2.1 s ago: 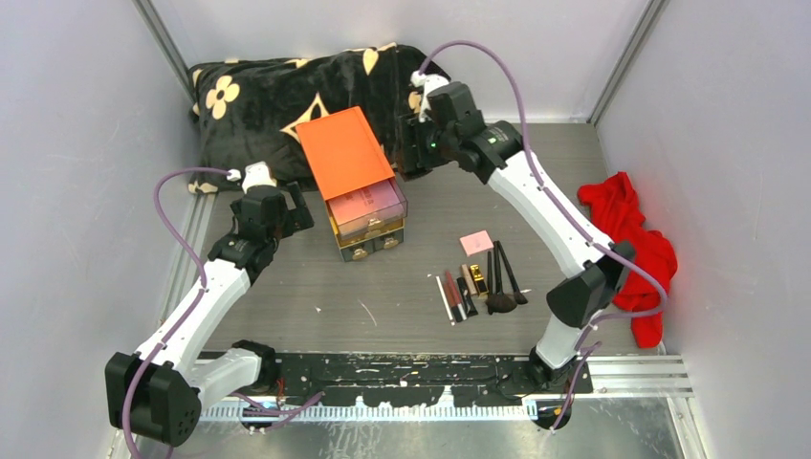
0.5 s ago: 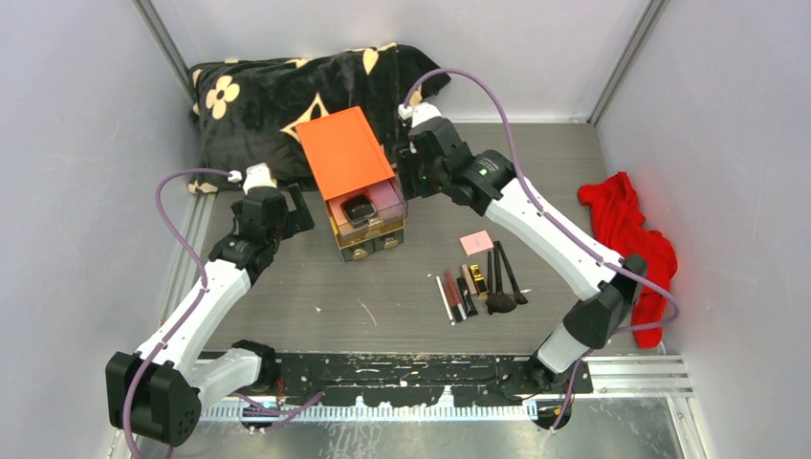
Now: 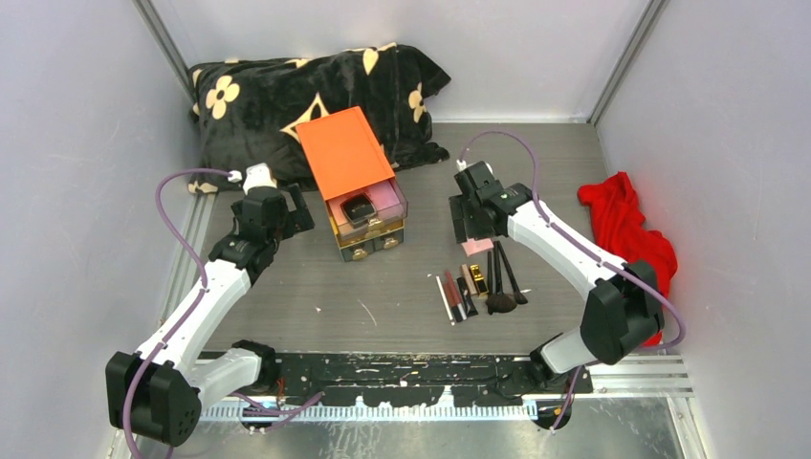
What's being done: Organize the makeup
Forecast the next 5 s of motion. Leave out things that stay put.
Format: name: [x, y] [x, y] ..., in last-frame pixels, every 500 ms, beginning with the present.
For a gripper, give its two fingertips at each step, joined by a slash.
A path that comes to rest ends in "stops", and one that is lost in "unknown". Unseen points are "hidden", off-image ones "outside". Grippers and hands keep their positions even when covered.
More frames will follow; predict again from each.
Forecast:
pink makeup palette: [476, 242] [476, 242] [476, 242] [476, 242] [476, 242] [476, 242] [475, 242] [440, 201] [406, 179] [387, 193] [381, 197]
robot's left gripper: [267, 223]/[304, 211] [275, 220]/[312, 210] [287, 217]/[322, 209] stops
robot's right gripper: [463, 237]/[491, 232] [455, 249]/[482, 257] [447, 221]/[472, 235] [462, 223]/[496, 218] [462, 245]/[495, 237] [460, 250]/[492, 242] [463, 245]/[487, 240] [450, 194]/[478, 189] [389, 182]/[417, 170] [372, 204]/[399, 189] [367, 205]/[394, 191]

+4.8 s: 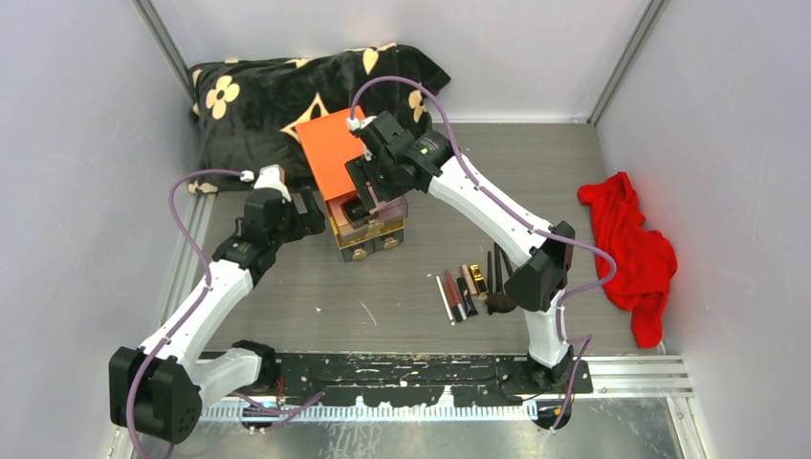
clear drawer of orange tier: [365, 207] [366, 207] [367, 207] [367, 207] [367, 207] [365, 204] [358, 187] [354, 175] stops
robot's left gripper: [286, 222]/[321, 214] [285, 223]/[321, 214] [285, 223]/[321, 214] [283, 223]/[319, 214] [279, 219]/[315, 209] [279, 220]/[315, 210] [279, 220]/[315, 210] [277, 222]/[314, 212] [268, 199]/[306, 188] [292, 111]/[331, 100] [310, 91]/[345, 80]
robot's right gripper: [366, 205]/[393, 191] [369, 205]/[396, 191] [365, 203]/[398, 186] [394, 176]/[395, 175] [414, 237]/[414, 237] [388, 223]/[388, 223] [377, 209]/[377, 209] [377, 198]/[377, 198] [391, 210]/[396, 208] [402, 219]/[408, 216] [409, 234]/[414, 231]

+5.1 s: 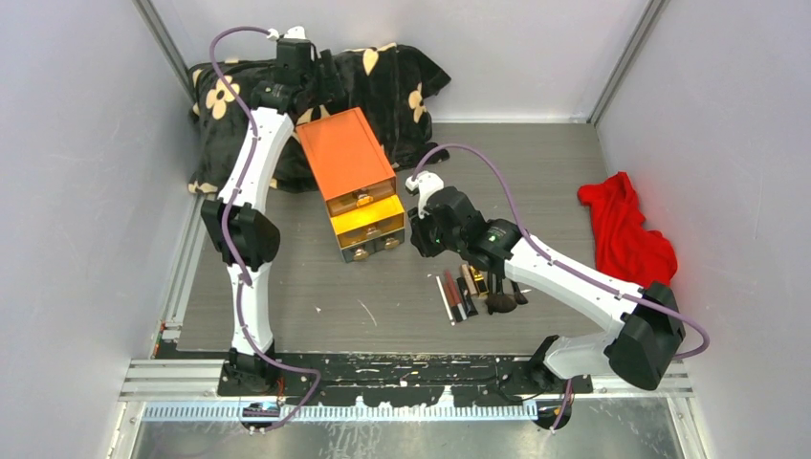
robot's left gripper: [311, 97]/[339, 87] [324, 107]/[325, 106] [326, 112]/[326, 111] [327, 111]/[327, 111] [328, 111]/[328, 110] [333, 111]/[334, 111] [336, 112]/[336, 112] [335, 114]/[335, 114] [340, 117]/[341, 117] [326, 118]/[338, 117] [310, 121]/[333, 117]
robot's right gripper: [412, 240]/[417, 237] [413, 245]/[418, 242] [406, 248]/[411, 245] [392, 246]/[397, 243] [394, 226]/[399, 223] [394, 230]/[399, 227] [399, 228]/[403, 226] [401, 226]/[405, 224] [406, 212]/[410, 211] [406, 215]/[410, 214] [403, 223]/[413, 218]

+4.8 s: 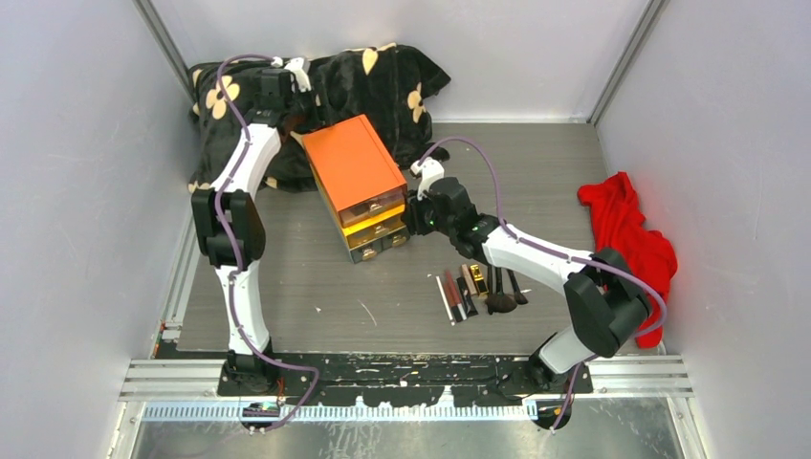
clear drawer of yellow tier: [370, 214] [370, 214] [370, 214] [370, 214] [370, 214] [372, 219] [376, 226] [384, 237] [389, 243] [395, 249] [400, 253]
robot's left gripper: [316, 119]/[338, 116] [275, 141]/[302, 131] [262, 179]/[292, 168] [270, 195]/[298, 183] [274, 202]/[301, 190] stops
robot's right gripper: [402, 218]/[412, 213] [401, 242]/[411, 236] [386, 240]/[400, 232] [371, 241]/[393, 228] [373, 234]/[386, 226] [375, 236]/[388, 229] [384, 249]/[397, 242] [395, 265]/[409, 257] [407, 280]/[420, 272] [409, 287]/[440, 269] [440, 272]/[468, 261]

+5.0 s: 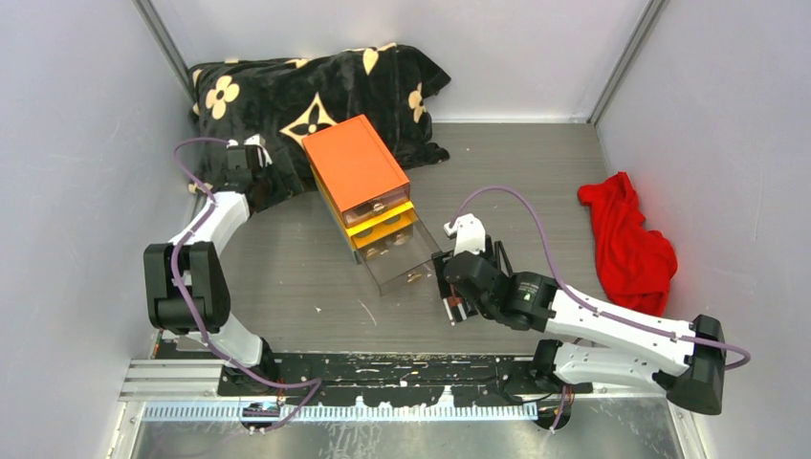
robot's left gripper: [278, 199]/[306, 186] [279, 198]/[312, 188] [277, 203]/[311, 192] [278, 206]/[312, 195] stops
robot's right gripper: [441, 272]/[470, 262] [467, 278]/[497, 276] [461, 282]/[488, 281] [470, 274]/[490, 274] [468, 273]/[485, 273] [471, 271]/[486, 271] [473, 269]/[489, 270] [477, 274]/[494, 275] [474, 277]/[490, 278] [478, 274]/[490, 274] [481, 274]/[489, 274]

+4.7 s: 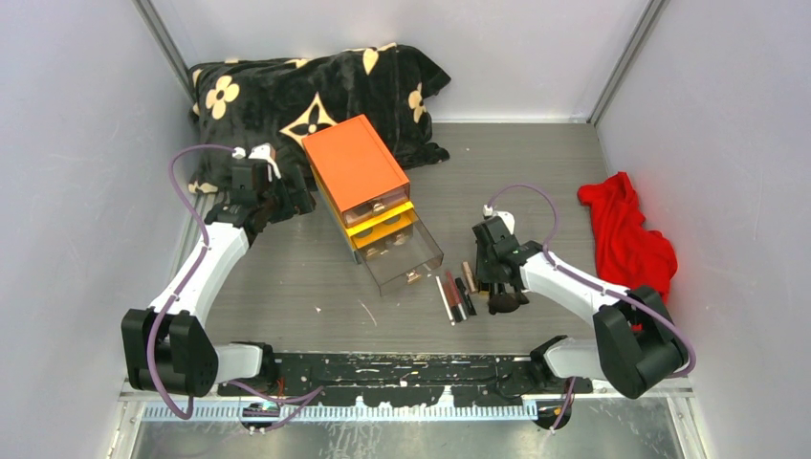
black and gold lipstick: [483, 280] [483, 270] [479, 250] [454, 211] [429, 224] [418, 237] [423, 247] stops
robot's right gripper: [482, 274]/[490, 275] [478, 269]/[486, 270] [477, 240]/[486, 239] [450, 210]/[459, 208] [420, 222]/[428, 219] [414, 231]/[422, 228] [415, 242]/[423, 239] [409, 246]/[429, 238] [426, 224]/[448, 216] [467, 272]/[482, 268] [466, 279]/[479, 277]

